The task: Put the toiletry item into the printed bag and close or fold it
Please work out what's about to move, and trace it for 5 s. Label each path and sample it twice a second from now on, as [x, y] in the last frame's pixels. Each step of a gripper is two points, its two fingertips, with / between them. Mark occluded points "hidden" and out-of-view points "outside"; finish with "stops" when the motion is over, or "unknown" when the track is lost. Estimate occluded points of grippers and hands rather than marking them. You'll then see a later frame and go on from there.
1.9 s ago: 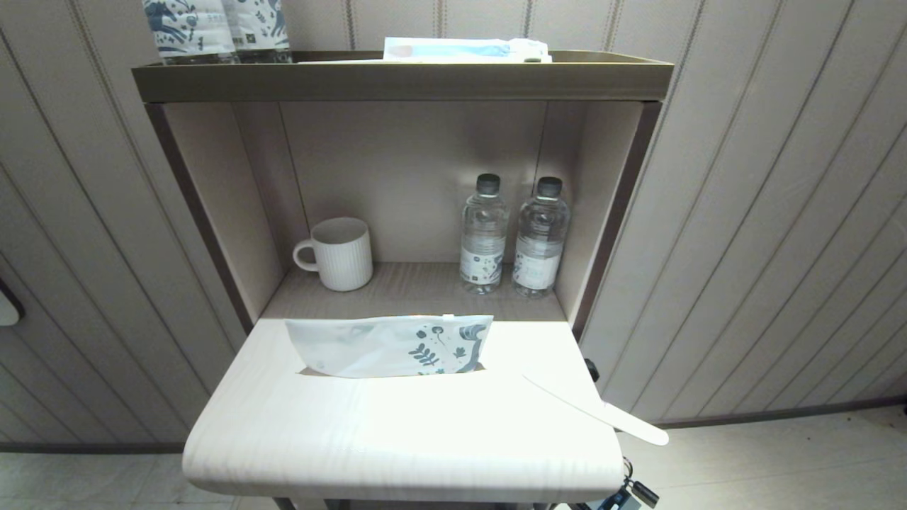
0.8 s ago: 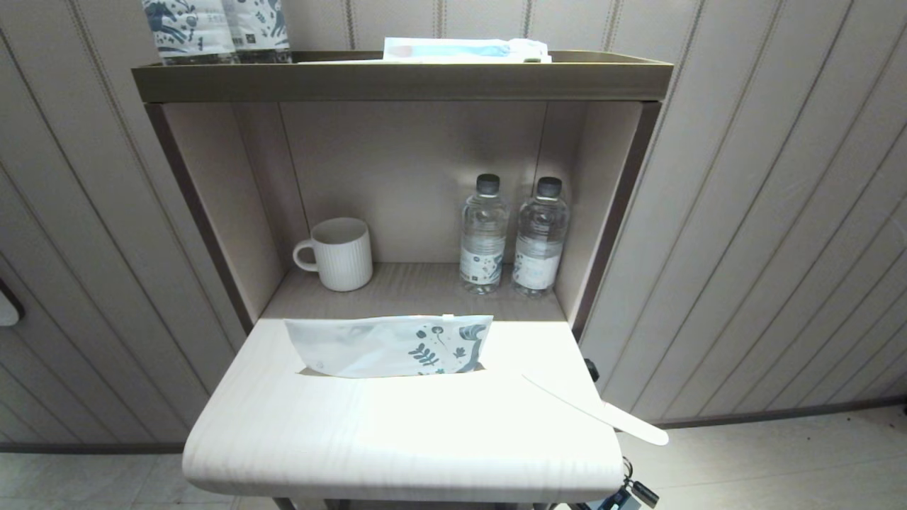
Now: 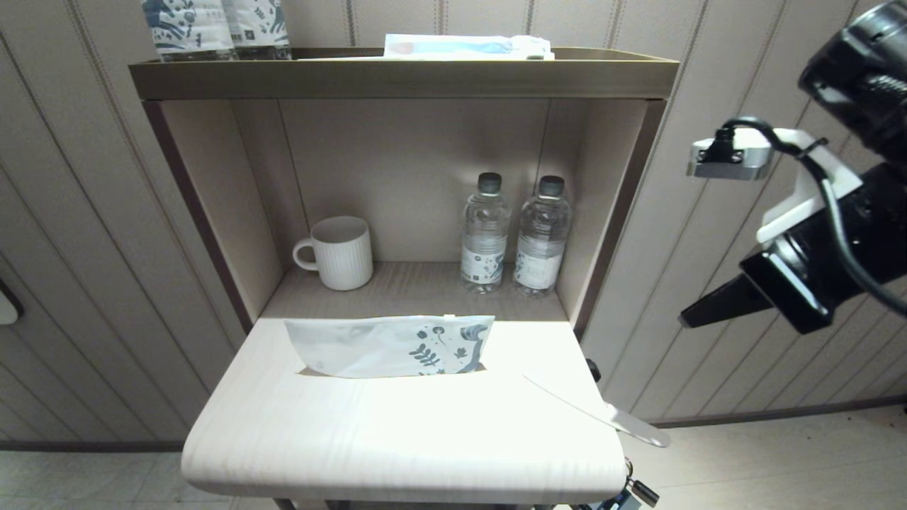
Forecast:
robot's right gripper: [684, 323]/[685, 322] [638, 335]/[661, 305] [589, 360]/[615, 309] [509, 347]/[527, 295] [467, 357]/[486, 308] [449, 362]/[467, 316] [443, 363]/[460, 321] [439, 363]/[458, 316] [444, 353]/[454, 327] [443, 348]/[444, 346] [485, 338]/[486, 336]

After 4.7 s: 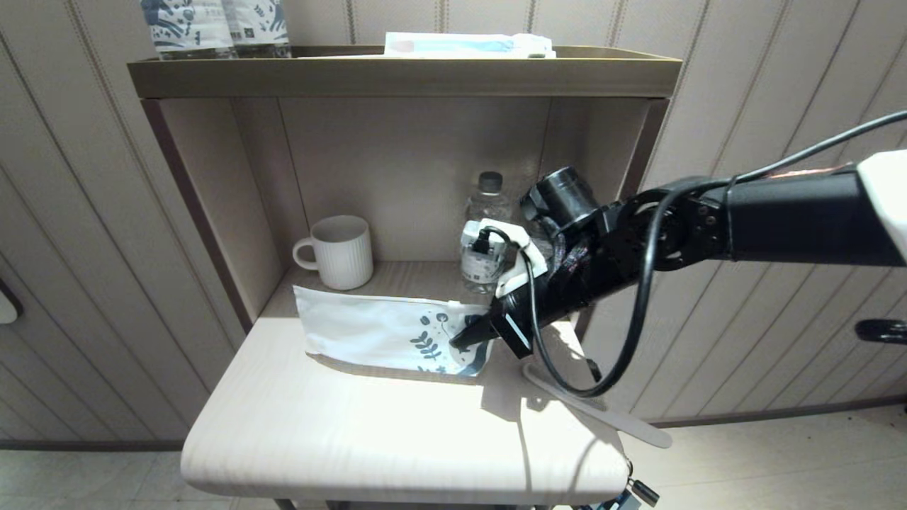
white leaf-printed zip bag: [395, 333] [400, 367] [404, 400] [388, 401] [359, 380] [329, 358] [299, 357] [269, 357] [257, 361] [264, 354] [273, 343]
robot's left gripper: outside outside outside [194, 253]/[193, 255] [203, 261]/[200, 263] [284, 264]/[255, 305] [321, 255]/[299, 312] [357, 261]/[340, 329] [371, 269]/[365, 337] [365, 248]/[372, 312] [340, 236]/[352, 304]
robot's right gripper: [451, 345]/[451, 343] [540, 370]/[540, 367] [558, 454]/[557, 449] [422, 393]/[424, 388] [411, 393]/[413, 388] [411, 374]/[412, 370] [369, 374]/[371, 370] [366, 379]/[367, 375] [371, 374]/[372, 371] [370, 368]/[372, 365] [378, 365]/[379, 362]

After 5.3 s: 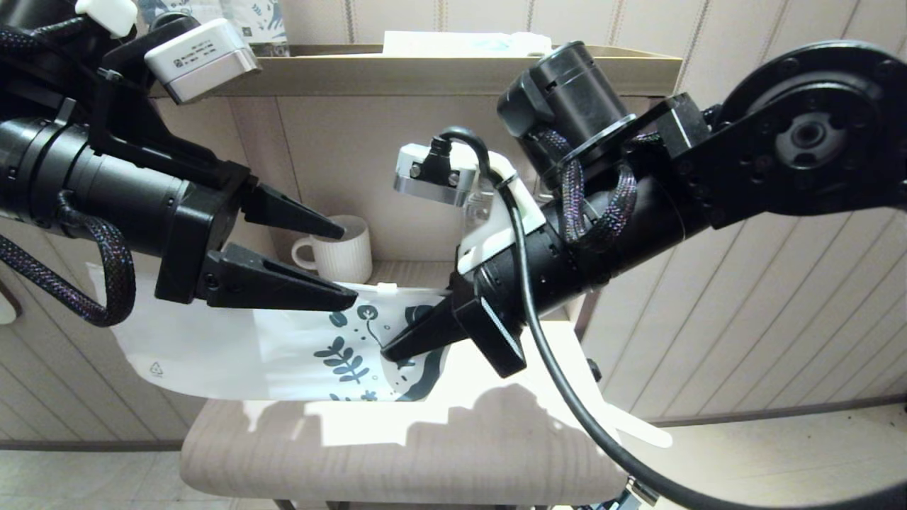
white leaf-printed zip bag: [274, 339] [254, 347] [252, 343] [258, 340] [285, 336] [313, 337] [313, 322] [335, 326] [322, 327] [294, 323] [266, 325]
robot's left gripper: [342, 231]/[354, 298] [366, 246]/[372, 309] [372, 237]/[382, 297] [379, 237]/[391, 294] [384, 249]/[390, 279] [389, 268]/[389, 269] [366, 240]/[366, 240] [341, 253]/[341, 254] [345, 250]/[345, 251] [351, 231]/[339, 250] [351, 228]/[334, 260]
robot's right gripper: [378, 363]/[379, 359] [374, 364]/[376, 361] [371, 366]/[372, 362] [370, 364]/[372, 361] [370, 365]/[371, 361] [370, 365]/[371, 361] [386, 355]/[388, 352] [423, 357]/[424, 353] [399, 353]/[400, 349] [378, 353]/[379, 348] [350, 364]/[352, 360]

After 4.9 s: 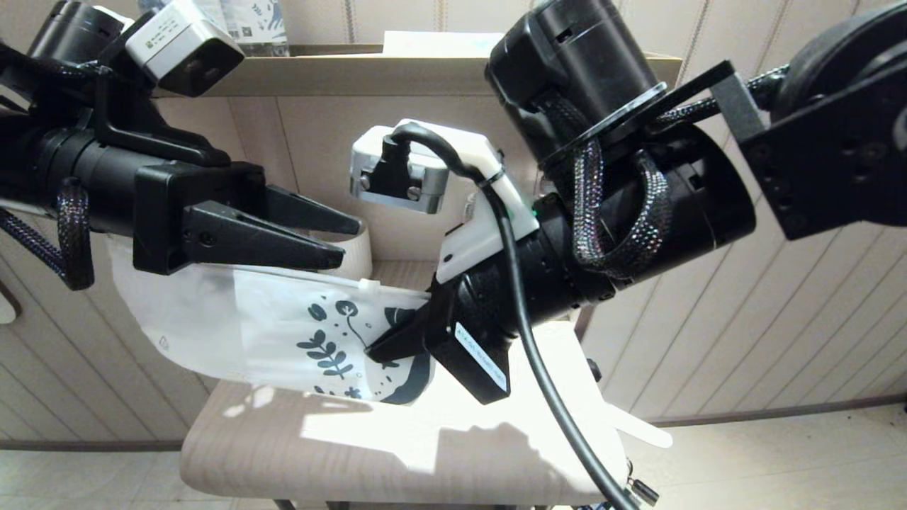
white leaf-printed zip bag: [274, 323] [245, 330] [226, 335] [218, 332] [195, 325] [209, 299] [225, 285] [232, 288] [225, 290] [234, 284] [269, 276]
robot's left gripper: [355, 226]/[338, 255] [354, 237]/[339, 277] [344, 212]/[331, 266] [317, 198]/[318, 265] [345, 191]/[346, 267] [356, 179]/[362, 255] [350, 191]/[355, 269] [367, 196]/[379, 268] [363, 191]/[376, 261] [355, 181]/[373, 249] [359, 203]/[363, 214]
robot's right gripper: [360, 362]/[361, 358] [340, 361]/[343, 356] [344, 357]/[346, 352] [354, 342]/[356, 338] [338, 317]/[340, 314] [344, 305]/[346, 303] [340, 304]/[343, 302] stops

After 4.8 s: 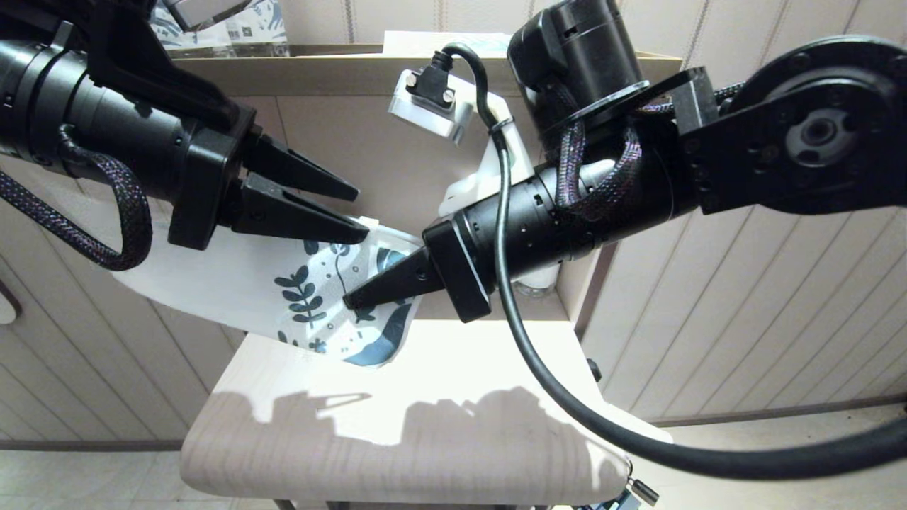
white leaf-printed zip bag: [247, 275] [302, 279] [357, 283] [408, 315] [387, 329] [380, 336] [381, 339] stops
robot's left gripper: [354, 192]/[365, 230] [364, 212]/[364, 213] [329, 188]/[329, 189] [296, 219]/[298, 229] [308, 243]/[311, 295] [325, 252]/[330, 319] [322, 268]/[325, 336] [321, 297]/[322, 301] stops
robot's right gripper: [337, 308]/[339, 306] [337, 310]/[339, 308] [414, 300]/[415, 298] [475, 329]/[476, 326] [459, 347]/[460, 344] [452, 361]/[453, 357] [450, 369]/[451, 365] stops

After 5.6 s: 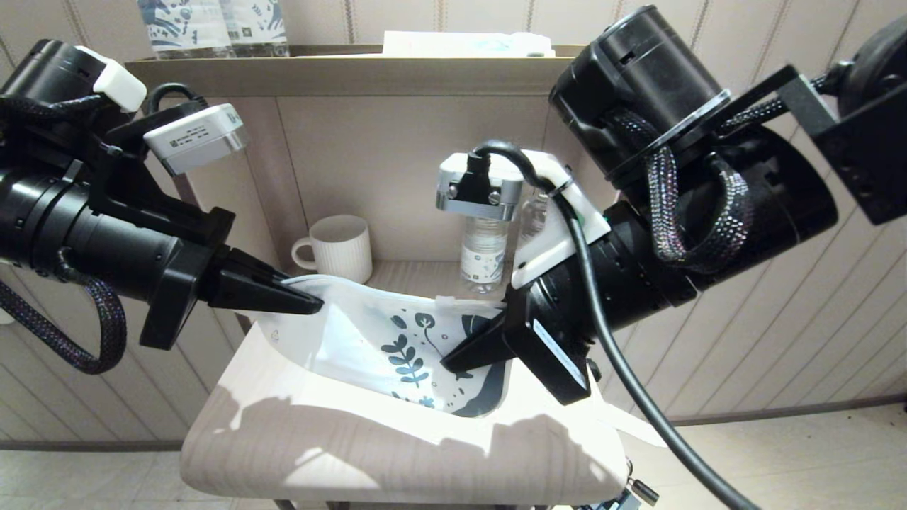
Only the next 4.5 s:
white leaf-printed zip bag: [377, 344] [374, 346] [370, 351] [371, 351] [368, 306] [368, 307] [365, 321] [362, 330] stops
robot's left gripper: [319, 301]/[319, 303] [319, 303]/[319, 306] [317, 302]/[317, 304] [319, 300]/[319, 302] [320, 289]/[320, 290] [319, 296]/[319, 298] [314, 308]/[314, 310] [311, 319]/[311, 321] stops
robot's right gripper: [439, 373]/[440, 370] [426, 384]/[436, 360] [417, 417]/[445, 346] [389, 393]/[440, 319] [420, 406]/[468, 322] [422, 377]/[468, 301] [415, 383]/[458, 304] [423, 397]/[461, 311] [407, 376]/[448, 296] [400, 372]/[443, 295]

